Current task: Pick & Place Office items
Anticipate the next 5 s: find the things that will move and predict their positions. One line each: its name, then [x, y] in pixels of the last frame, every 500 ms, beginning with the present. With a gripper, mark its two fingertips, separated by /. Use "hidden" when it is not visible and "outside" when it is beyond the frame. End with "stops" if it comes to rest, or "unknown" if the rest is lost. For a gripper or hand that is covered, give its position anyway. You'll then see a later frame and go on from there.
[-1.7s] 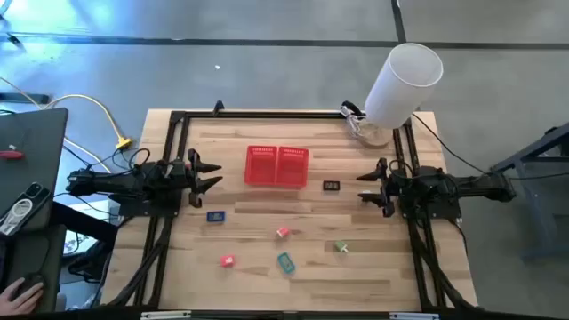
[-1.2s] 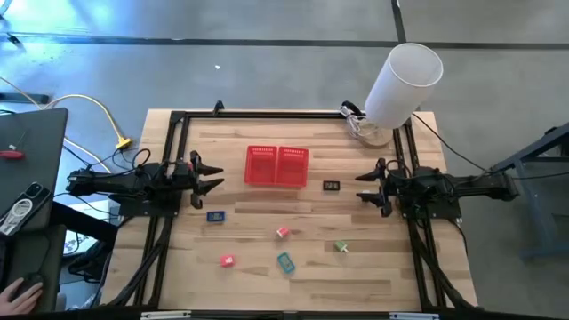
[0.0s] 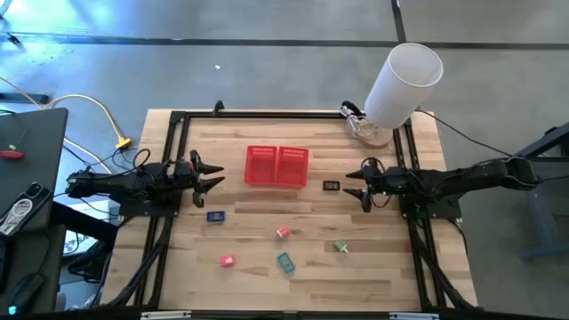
small black digital clock: [331, 186] [331, 186] [332, 193] [333, 200] stops
robot's right gripper: [342, 189]/[345, 177] [339, 186]/[342, 174] [335, 190]/[337, 178] [335, 194]/[335, 182] [332, 185]/[335, 175] [330, 200]/[334, 190] [330, 203]/[335, 192] [328, 204]/[332, 193] [326, 203]/[330, 193] [327, 203]/[331, 192] [329, 200]/[332, 194]

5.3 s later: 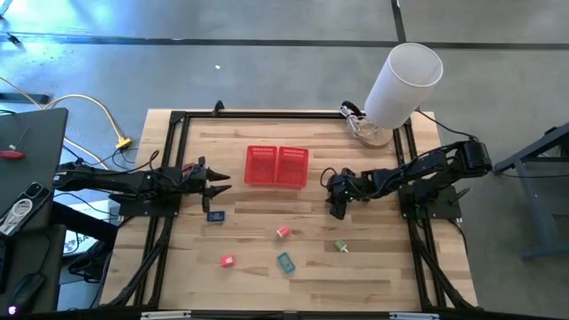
small black digital clock: [333, 202] [333, 202] [333, 202] [333, 201] [334, 201] [335, 201] [336, 200] [336, 200] [326, 198] [310, 194] [303, 195]
robot's right gripper: [329, 201]/[332, 193] [329, 203]/[333, 193] [331, 202]/[335, 192] [332, 201]/[336, 192] [333, 201]/[338, 193] [335, 204]/[339, 195] [337, 206]/[340, 197] [335, 205]/[337, 198] [323, 204]/[325, 197] [298, 196]/[298, 188] [290, 200]/[290, 190]

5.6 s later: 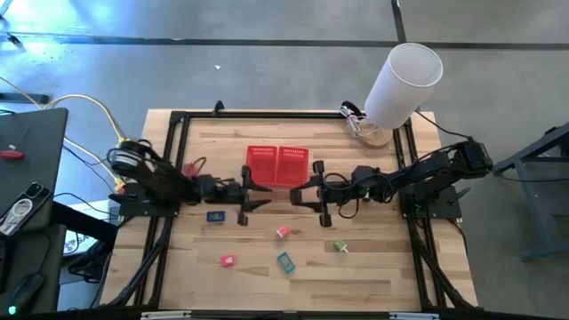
small black digital clock: [296, 197] [297, 204] [298, 209] [299, 212] [300, 217] [299, 224] [292, 225] [292, 228] [292, 229] [293, 231] [293, 224]
robot's left gripper: [274, 194]/[273, 203] [277, 204]/[275, 213] [280, 203]/[277, 217] [299, 206]/[293, 220] [299, 213]/[292, 227] [299, 216]/[291, 231] [298, 219]/[290, 233] [295, 224]/[286, 237] [295, 224]/[285, 237] [294, 225]/[285, 237] [297, 217]/[290, 231]
robot's right gripper: [292, 203]/[291, 193] [294, 209]/[291, 199] [296, 216]/[293, 206] [297, 219]/[293, 209] [299, 223]/[295, 214] [297, 231]/[292, 222] [290, 232]/[284, 224] stops

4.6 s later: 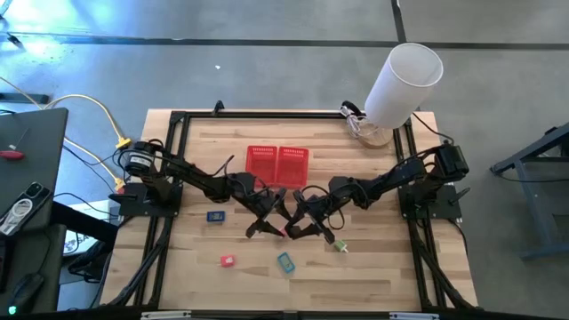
small black digital clock: [293, 231] [292, 222] [292, 213] [291, 211] [291, 208] [292, 208] [290, 199] [288, 191] [287, 187] stops
robot's left gripper: [294, 225]/[284, 237] [297, 216]/[291, 231] [299, 209]/[297, 225] [301, 206]/[300, 222] [302, 201]/[301, 215] [301, 201]/[301, 210] [289, 179]/[292, 187] [289, 175]/[293, 183] stops
robot's right gripper: [292, 237]/[287, 230] [291, 231]/[286, 223] [287, 221]/[285, 211] [286, 217]/[284, 207] [286, 215]/[284, 205] [287, 217]/[285, 205] [291, 208]/[293, 196] [291, 196]/[294, 184] [288, 193]/[293, 177] [282, 191]/[287, 175] [284, 187]/[287, 178]

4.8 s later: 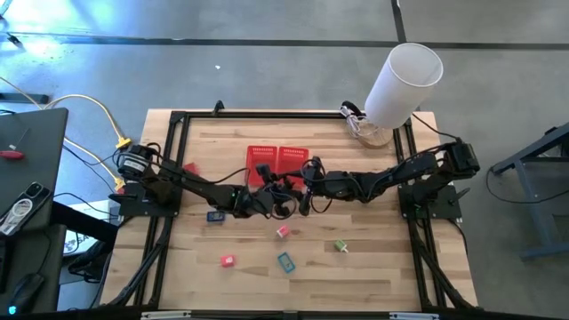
small black digital clock: [287, 185] [288, 184] [295, 182] [307, 179] [317, 176] [315, 161] [313, 152] [308, 150] [305, 151] [300, 154] [292, 155]
robot's left gripper: [290, 173]/[294, 181] [289, 171]/[295, 182] [289, 174]/[294, 186] [282, 184]/[286, 197] [253, 190]/[256, 203] [245, 193]/[245, 207] [241, 178]/[242, 191] [238, 171]/[240, 183] [242, 175]/[243, 187] [242, 180]/[242, 192] [242, 180]/[242, 193]
robot's right gripper: [283, 189]/[287, 176] [286, 184]/[286, 182] [288, 184]/[289, 181] [303, 180]/[305, 177] [317, 176]/[318, 174] [314, 161]/[315, 159] [312, 151]/[313, 149] [308, 150]/[309, 148] [303, 156]/[304, 154] [301, 152]/[302, 150] [288, 157]/[289, 155]

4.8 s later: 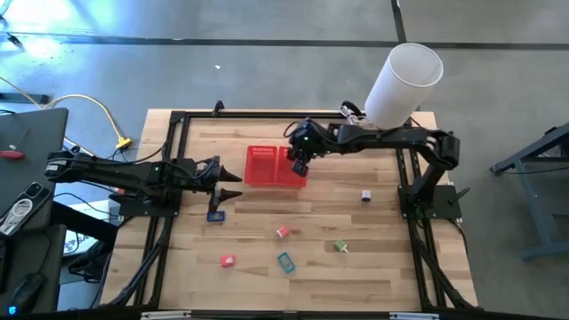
robot's left gripper: [242, 180]/[242, 193] [242, 182]/[242, 194] [245, 184]/[245, 196] [245, 188]/[245, 200] [245, 193]/[244, 205] [245, 193]/[244, 205] [244, 193]/[244, 205] [227, 187]/[229, 200] [209, 177]/[217, 185] [212, 181]/[220, 188] [192, 164]/[203, 164]
robot's right gripper: [292, 155]/[293, 153] [285, 157]/[286, 155] [286, 158]/[286, 156] [286, 159]/[287, 156] [286, 162]/[288, 157] [285, 163]/[289, 153] [287, 162]/[291, 150] [294, 180]/[298, 167] stops

